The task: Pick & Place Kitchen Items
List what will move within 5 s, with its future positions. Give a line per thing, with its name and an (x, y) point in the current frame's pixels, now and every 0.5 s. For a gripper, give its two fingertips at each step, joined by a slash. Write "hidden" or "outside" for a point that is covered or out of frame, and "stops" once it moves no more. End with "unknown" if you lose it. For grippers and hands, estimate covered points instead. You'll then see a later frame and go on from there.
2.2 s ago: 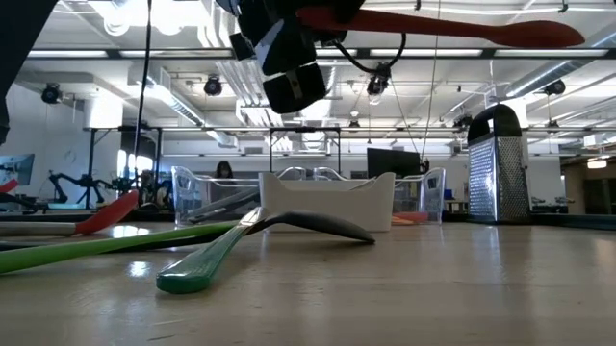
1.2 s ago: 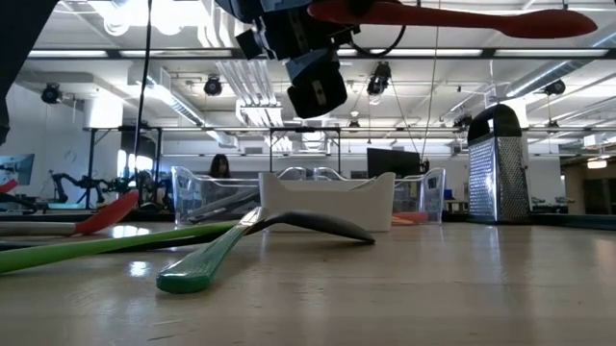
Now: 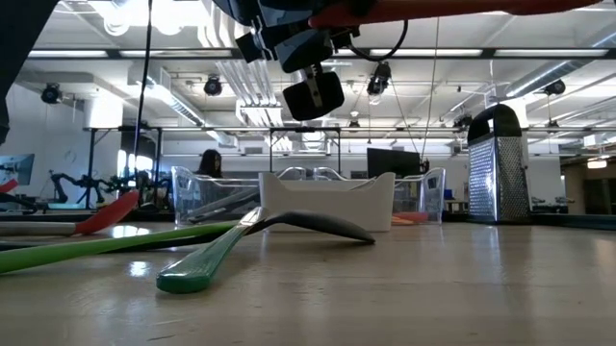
red slotted spoon: (452, 6) (417, 3) (428, 27) (382, 49) (309, 99) (273, 141) (258, 160) (252, 169) (252, 186) (252, 192) (252, 192)
robot's left gripper: (319, 28)/(317, 23) (321, 29)/(320, 24) (307, 44)/(306, 39) (276, 63)/(275, 59) (235, 116)/(234, 114) (213, 158)/(214, 158) (193, 170)/(194, 169) (190, 179)/(190, 178) (188, 178)/(195, 175) (217, 115)/(219, 102) (199, 53)/(195, 33)
robot's right gripper: (354, 17)/(349, 24) outside/(340, 20) outside outside outside outside outside outside outside outside outside

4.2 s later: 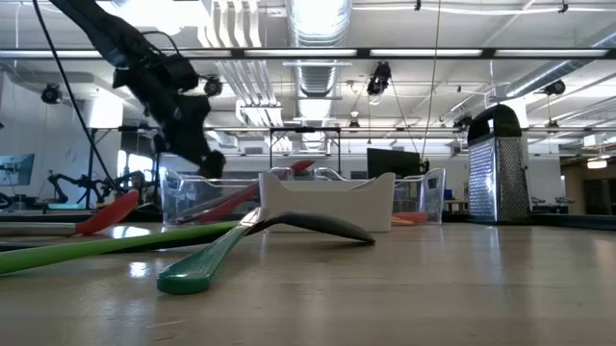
teal-handled knife: (212, 253) (212, 253) (212, 253) (212, 253) (212, 253) (212, 253) (212, 253) (210, 253) (204, 255) (253, 245) (301, 235)
robot's left gripper: (202, 161)/(208, 154) (211, 90)/(211, 75) (193, 29)/(183, 4) (193, 77)/(184, 57) (191, 61)/(158, 47) (238, 102)/(195, 102) (258, 155)/(211, 160) (259, 179)/(214, 187) (249, 237)/(202, 245) (251, 251)/(225, 257) (283, 228)/(274, 230)
robot's right gripper: outside outside outside (280, 4)/(306, 43) (396, 38)/(409, 53) (488, 7)/(496, 19) (496, 24)/(503, 34) (494, 23)/(501, 33) (493, 22)/(500, 32) (494, 26)/(500, 36) (494, 28)/(500, 38)

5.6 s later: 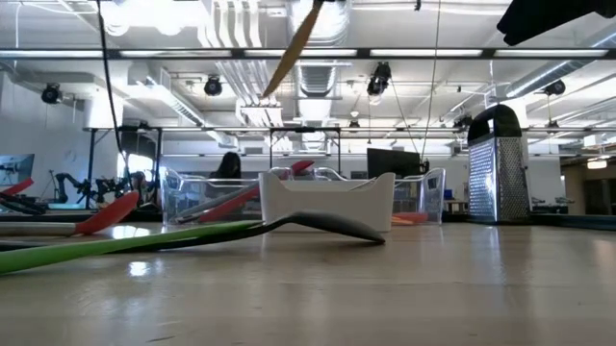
teal-handled knife: (300, 37) (289, 20) (312, 15) (307, 9) (300, 3) (300, 2) hidden hidden hidden hidden hidden
robot's left gripper: outside/(334, 0) outside outside outside outside outside outside outside outside outside outside
robot's right gripper: (501, 32)/(507, 43) (478, 9)/(483, 22) outside outside outside outside outside outside outside outside outside

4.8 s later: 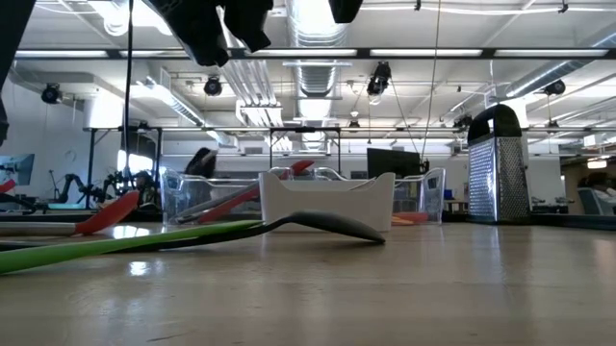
teal-handled knife: hidden hidden (387, 68) (371, 114) (337, 142) (325, 145) (332, 152) (344, 159) hidden hidden hidden
robot's left gripper: outside outside (284, 5)/outside (263, 19)/outside (245, 12)/outside (245, 9)/outside (245, 8)/outside (245, 8)/outside (245, 8)/outside (238, 6)/outside outside
robot's right gripper: outside outside (383, 19)/(383, 19) (395, 116)/(395, 115) (360, 105)/(359, 104) (343, 116)/(343, 116) (339, 140)/(339, 141) (349, 162)/(349, 163) (349, 163)/(349, 163) (345, 128)/(346, 130) (413, 92)/(411, 93)

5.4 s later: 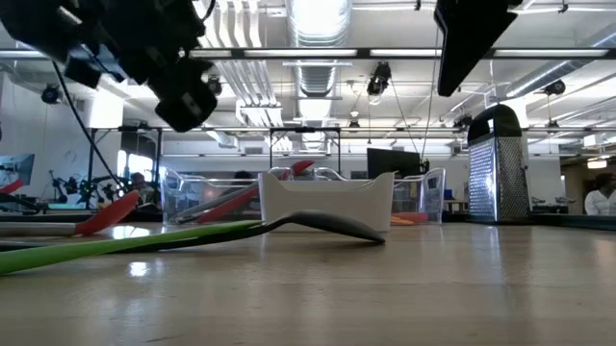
lime green spatula: (115, 244) (115, 244) (115, 244) (115, 244) (115, 244) (115, 244) (115, 244) (126, 233) (140, 218) (194, 165) (258, 103)
robot's left gripper: (210, 66)/(195, 40) (165, 106)/(150, 84) outside (178, 45)/(163, 22) (187, 112)/(185, 92) (176, 165)/(184, 152) (161, 220)/(170, 213) (165, 258)/(175, 254) (187, 243)/(188, 242) (262, 83)/(263, 80) (283, 103)/(282, 100)
robot's right gripper: (443, 94)/(442, 92) (303, 43)/(304, 50) (255, 27)/(256, 34) (276, 63)/(278, 69) (389, 79)/(388, 84) (431, 69)/(428, 75) (430, 65)/(426, 71) (428, 63)/(425, 70) (427, 63)/(424, 70) (420, 56)/(418, 63) (388, 12)/(381, 25)

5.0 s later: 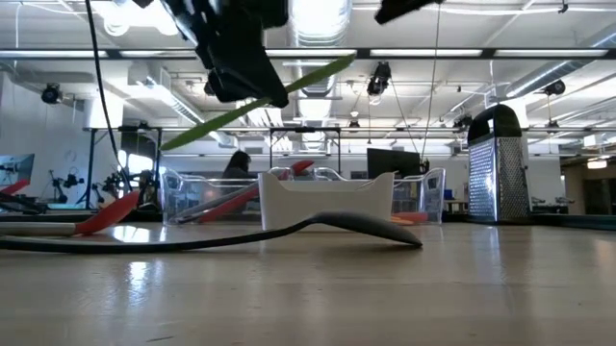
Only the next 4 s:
lime green spatula: (258, 103) (271, 67) (264, 55) (274, 39) (329, 39) (363, 70) (389, 106) (382, 142) (379, 169)
robot's left gripper: (283, 103)/(282, 100) (296, 69)/(296, 64) (294, 56)/(294, 50) (295, 48)/(295, 42) (300, 65)/(294, 23) (284, 91)/(281, 60) (290, 90)/(288, 61) (287, 92)/(284, 62) (281, 97)/(277, 68)
robot's right gripper: (388, 12)/(381, 25) (343, 25)/(338, 10) (320, 55)/(309, 37) (329, 50)/(328, 49) (374, 49)/(374, 49) (462, 65)/(461, 65) (415, 113)/(415, 113) (394, 156)/(394, 155) (394, 175)/(394, 175)

